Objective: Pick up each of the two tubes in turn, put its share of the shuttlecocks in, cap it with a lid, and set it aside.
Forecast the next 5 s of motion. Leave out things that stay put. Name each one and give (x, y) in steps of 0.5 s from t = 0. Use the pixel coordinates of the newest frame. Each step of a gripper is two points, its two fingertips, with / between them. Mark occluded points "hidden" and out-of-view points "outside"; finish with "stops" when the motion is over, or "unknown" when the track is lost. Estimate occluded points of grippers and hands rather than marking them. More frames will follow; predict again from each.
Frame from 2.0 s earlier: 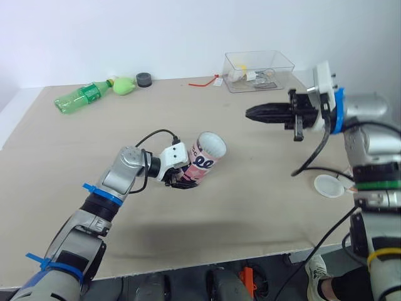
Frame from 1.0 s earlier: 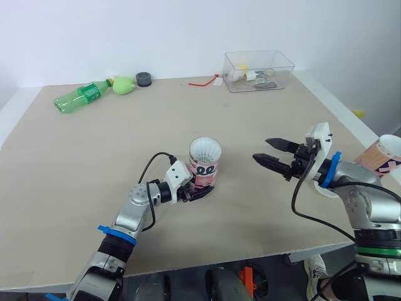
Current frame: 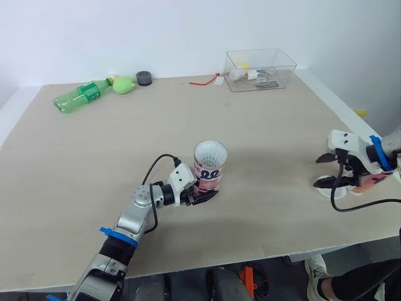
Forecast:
pink shuttlecock tube with dark lettering: (209, 169) (208, 169) (208, 169) (209, 169) (208, 168) (208, 167) (208, 161) (207, 155) (207, 156) (207, 159) (208, 160)
white round plastic lid: (329, 186) (329, 186) (329, 186) (328, 185) (311, 175) (293, 165) (262, 134) (231, 115) (218, 122) (210, 134) (210, 137)
left gripper: (219, 191)/(207, 176) (218, 191)/(207, 176) (218, 191)/(207, 176) (219, 191)/(207, 176) (218, 190)/(206, 175) (218, 189)/(206, 174) (217, 183)/(206, 168) (216, 178)/(205, 163) (217, 179)/(205, 164) (218, 181)/(206, 167) (219, 182)/(207, 168)
right gripper: (313, 185)/(315, 162) (315, 199)/(317, 177) (317, 197)/(319, 184) (320, 196)/(321, 191) (306, 185)/(308, 181) (293, 175)/(295, 171) (266, 144)/(266, 141) (240, 128)/(238, 124) (229, 135)/(227, 131) (223, 146)/(220, 142) (224, 147)/(221, 144)

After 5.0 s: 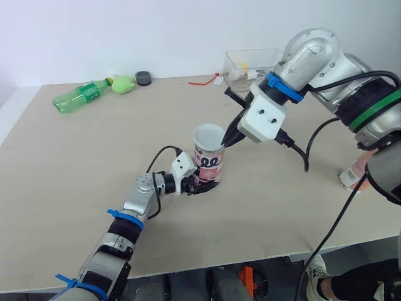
pink shuttlecock tube with dark lettering: (208, 160) (208, 160) (207, 159) (206, 160) (203, 161) (203, 161) (202, 161) (201, 161) (199, 161) (199, 162) (202, 163)
white round plastic lid: (210, 137) (212, 135) (209, 139) (207, 140) (204, 142) (204, 142) (202, 141) (201, 142) (199, 143) (199, 143) (203, 145)
left gripper: (219, 182)/(207, 168) (219, 182)/(207, 168) (217, 182)/(206, 167) (216, 183)/(204, 168) (214, 183)/(202, 169) stops
right gripper: (224, 147)/(221, 144) (227, 149)/(224, 145) (223, 150)/(220, 147) (224, 140)/(218, 129) (227, 124)/(219, 106) (195, 130)/(195, 127) (194, 146)/(194, 142) (192, 147)/(192, 143) (190, 148)/(190, 144) (195, 144)/(195, 138) (211, 132)/(209, 119)

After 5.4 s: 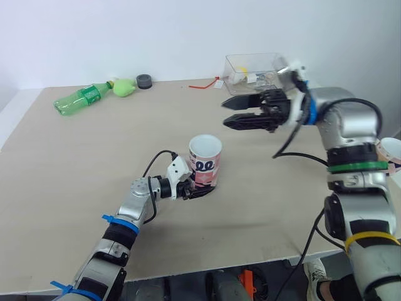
pink shuttlecock tube with dark lettering: (204, 164) (203, 165) (202, 167) (197, 168) (191, 171) (188, 173) (184, 175) (182, 176) (186, 174) (218, 159) (269, 141)
white round plastic lid: (206, 145) (204, 147) (203, 148) (198, 150) (190, 153) (187, 156) (183, 158) (180, 160) (185, 157) (220, 141) (276, 122)
left gripper: (215, 187)/(203, 172) (208, 192)/(198, 173) (199, 198)/(190, 174) (194, 201)/(182, 178) (189, 207)/(177, 183) (188, 208)/(175, 184) (186, 209)/(173, 185) (184, 206)/(171, 182) (178, 199)/(165, 174) (173, 200)/(162, 171) (181, 208)/(172, 175)
right gripper: (223, 123)/(221, 105) (222, 167)/(226, 145) (207, 201)/(214, 178) (198, 199)/(207, 177) (192, 200)/(201, 176) (188, 202)/(197, 176) (184, 204)/(193, 176) (181, 203)/(190, 177) (185, 198)/(194, 176) (211, 182)/(221, 166) (252, 161)/(266, 153)

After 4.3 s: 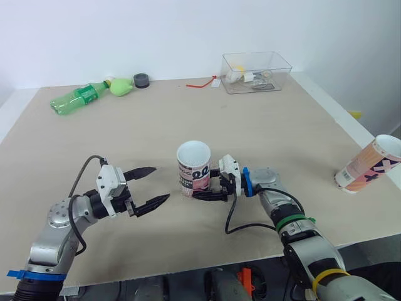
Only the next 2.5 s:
pink shuttlecock tube with dark lettering: (194, 171) (254, 142) (292, 139) (306, 140) (304, 141) (302, 142)
white round plastic lid: (194, 153) (259, 123) (302, 120) (318, 119) (316, 121) (315, 122)
left gripper: (170, 194)/(157, 168) (178, 209)/(169, 176) (185, 206)/(175, 173) (187, 203)/(177, 171) (185, 199)/(174, 170) (184, 196)/(172, 169)
right gripper: (192, 195)/(200, 174) (239, 164)/(252, 153) (271, 158)/(288, 153) (273, 170)/(289, 160) (255, 194)/(267, 174) (241, 213)/(250, 184)

